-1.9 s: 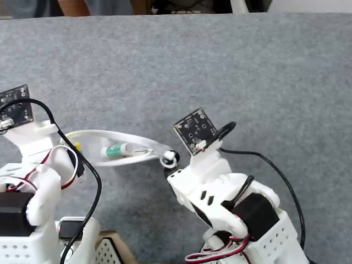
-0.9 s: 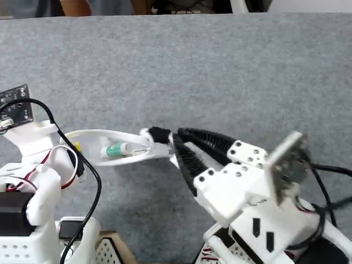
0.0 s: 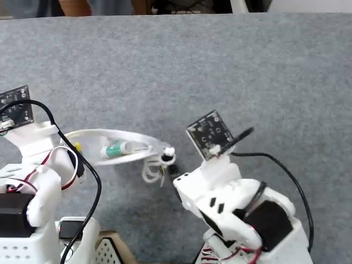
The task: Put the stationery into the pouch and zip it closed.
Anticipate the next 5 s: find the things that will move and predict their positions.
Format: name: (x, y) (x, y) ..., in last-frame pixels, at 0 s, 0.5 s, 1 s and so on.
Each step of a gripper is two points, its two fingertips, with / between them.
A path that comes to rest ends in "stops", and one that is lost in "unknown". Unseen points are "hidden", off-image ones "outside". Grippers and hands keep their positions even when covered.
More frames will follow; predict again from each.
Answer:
translucent white zipper pouch: (121, 148) (121, 148) (120, 148) (120, 148) (121, 146) (125, 142) (128, 141) (132, 145) (138, 152) (138, 153) (136, 155)
green and white glue stick: (117, 150) (117, 150) (116, 150) (116, 150) (121, 146) (128, 140) hidden hidden (144, 154) (142, 155) (142, 158)
left gripper: (77, 144)/(70, 143) (76, 144)/(69, 143) (76, 144)/(69, 143) (76, 144)/(69, 142) (77, 143)/(70, 142) (80, 142)/(72, 140) (86, 138)/(79, 137) (92, 138)/(85, 136) (97, 141)/(89, 139) stops
right gripper: (169, 165)/(176, 162) (162, 163)/(173, 157) (155, 161)/(171, 152) (153, 155)/(167, 145) (154, 142)/(161, 134) (147, 131)/(154, 122) (142, 127)/(147, 120) (144, 136)/(149, 129) (156, 157)/(163, 148) (161, 158)/(176, 141) (160, 162)/(173, 147)

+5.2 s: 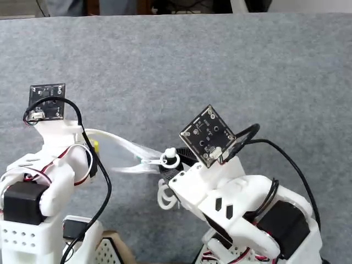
green and white glue stick: (141, 160) (144, 149) (142, 150) (141, 153) (140, 153) (140, 153) (140, 151) (139, 155) (138, 156) (138, 153) (138, 151)
right gripper: (159, 164)/(172, 150) (164, 147)/(170, 140) (165, 152)/(175, 139) (168, 164)/(183, 140) (174, 164)/(190, 142) (181, 162)/(198, 146) (178, 168)/(190, 153) (172, 173)/(181, 163) (176, 172)/(184, 165) (188, 168)/(195, 162) (179, 166)/(189, 155)

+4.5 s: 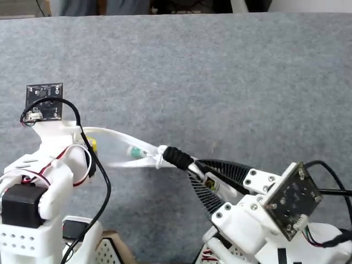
right gripper: (188, 168)/(195, 162) (179, 166)/(189, 155) (170, 163)/(182, 148) (167, 162)/(183, 141) (167, 169)/(183, 146) (179, 188)/(194, 167) (176, 184)/(190, 163) (156, 178)/(172, 159) (158, 173)/(174, 155) (164, 175)/(174, 164) (160, 180)/(172, 167)

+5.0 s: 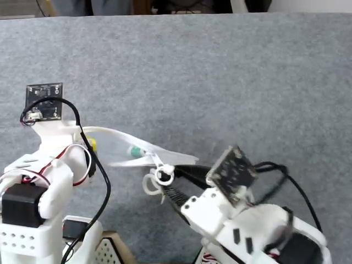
translucent white zipper pouch: (137, 152) (141, 157) (142, 160) (137, 151) (136, 152) (134, 154) (134, 154) (135, 155) (140, 153) (144, 152) (145, 151)
left gripper: (93, 139)/(86, 137) (99, 141)/(92, 139) (100, 143)/(94, 141) (93, 140)/(86, 138) (93, 140)/(86, 138) (91, 140)/(84, 138) (92, 140)/(85, 138) (93, 141)/(86, 139) (95, 136)/(89, 134) (98, 132)/(92, 130) (98, 128)/(93, 126)
right gripper: (160, 180)/(172, 167) (184, 164)/(189, 160) (188, 173)/(197, 164) (190, 188)/(209, 168) (161, 185)/(183, 161) (154, 178)/(172, 159) (161, 179)/(174, 165) (168, 179)/(175, 172) (178, 176)/(185, 168) (187, 173)/(195, 164) (192, 170)/(200, 161)

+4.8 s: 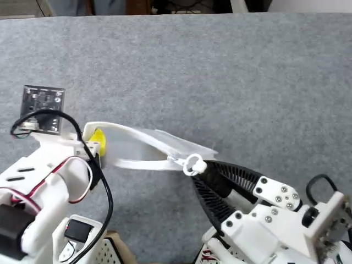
translucent white zipper pouch: (147, 151) (142, 152) (137, 154) (137, 160) (147, 165) (164, 176) (181, 162) (191, 154) (189, 156) (191, 158) (193, 161)
green and white glue stick: hidden hidden (135, 145) (135, 150) (152, 170) (172, 190) hidden hidden (184, 168) hidden hidden
left gripper: (100, 129)/(94, 128) (96, 126)/(91, 125) (94, 124)/(88, 123) (98, 132)/(90, 130) (117, 144)/(92, 139) (123, 146)/(77, 139) (135, 153)/(92, 144) (148, 159)/(108, 146) (163, 162)/(125, 143) (180, 162)/(145, 136) (197, 163)/(166, 129)
right gripper: (193, 170)/(201, 162) (191, 170)/(199, 161) (189, 169)/(197, 160) (187, 167)/(195, 158) (186, 166)/(194, 157) (186, 162)/(194, 153) (186, 139)/(195, 131) (188, 124)/(196, 117) (190, 122)/(199, 115) (193, 128)/(202, 121) (196, 134)/(205, 127)

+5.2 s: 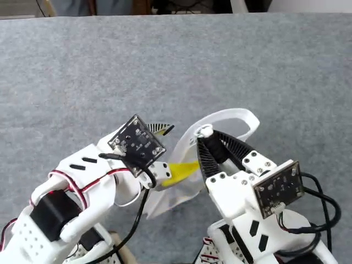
translucent white zipper pouch: (194, 162) (192, 159) (190, 157) (186, 157) (181, 159) (174, 160) (166, 161) (167, 156) (165, 155) (162, 155) (158, 157)
green and white glue stick: hidden hidden hidden hidden hidden (181, 172) (173, 170) (169, 170) hidden hidden hidden
left gripper: (203, 163)/(174, 126) (202, 151)/(183, 126) (200, 138)/(191, 127) (192, 138)/(187, 132) (181, 145)/(175, 140) (170, 151)/(164, 146) (159, 151)/(154, 145) (165, 139)/(160, 133) (162, 136)/(158, 130) (157, 135)/(152, 130) (152, 138)/(147, 134)
right gripper: (197, 136)/(206, 130) (198, 138)/(207, 132) (198, 139)/(208, 134) (202, 141)/(211, 133) (207, 143)/(216, 131) (211, 149)/(221, 133) (208, 169)/(230, 150) (202, 182)/(228, 158) (184, 169)/(201, 153) (162, 148)/(168, 145) (163, 150)/(178, 136)

